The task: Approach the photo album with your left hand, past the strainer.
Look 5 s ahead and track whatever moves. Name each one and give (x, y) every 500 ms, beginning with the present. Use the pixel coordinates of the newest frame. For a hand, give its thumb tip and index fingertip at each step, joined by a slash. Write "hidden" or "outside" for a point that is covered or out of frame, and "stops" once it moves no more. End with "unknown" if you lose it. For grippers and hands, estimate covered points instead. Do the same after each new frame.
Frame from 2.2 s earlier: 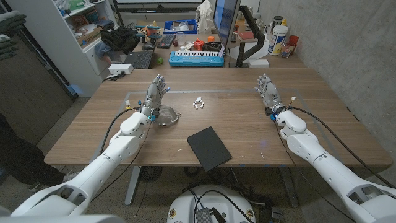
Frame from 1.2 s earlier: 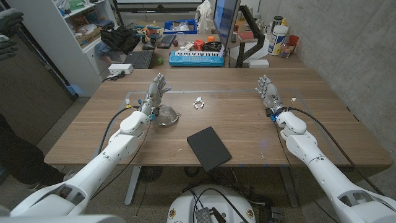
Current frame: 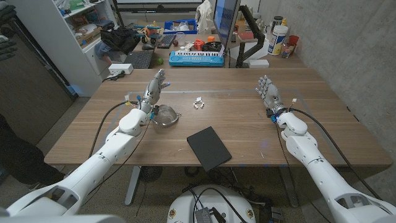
left robot hand: (170, 84)/(162, 69) (170, 81)/(164, 67) (170, 78)/(165, 64) (172, 76)/(167, 61) (174, 74)/(170, 59) (176, 72)/(174, 56) (178, 67)/(178, 53) (181, 60)/(183, 50) (185, 59)/(189, 47) (189, 59)/(194, 45) (195, 61)/(200, 46)

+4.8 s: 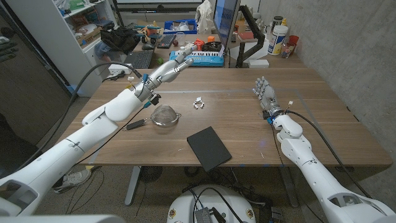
left robot hand: (192, 60)/(197, 46) (198, 63)/(204, 47) (205, 67)/(211, 51) (208, 73)/(216, 55) (211, 79)/(221, 61) (215, 85)/(226, 68) (217, 92)/(227, 75) (218, 98)/(228, 83) (218, 103)/(228, 90) (219, 109)/(229, 95) (218, 114)/(228, 100)

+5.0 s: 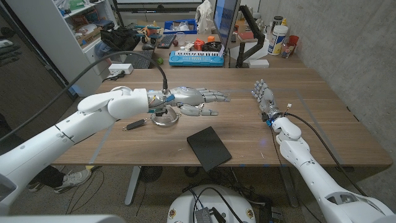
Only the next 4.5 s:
left robot hand: (218, 114)/(228, 100) (218, 116)/(228, 103) (218, 118)/(226, 111) (217, 121)/(225, 115) (216, 124)/(225, 118) (215, 126)/(224, 121) (214, 129)/(222, 124) (213, 132)/(221, 127) (211, 134)/(219, 128) (210, 135)/(218, 130)

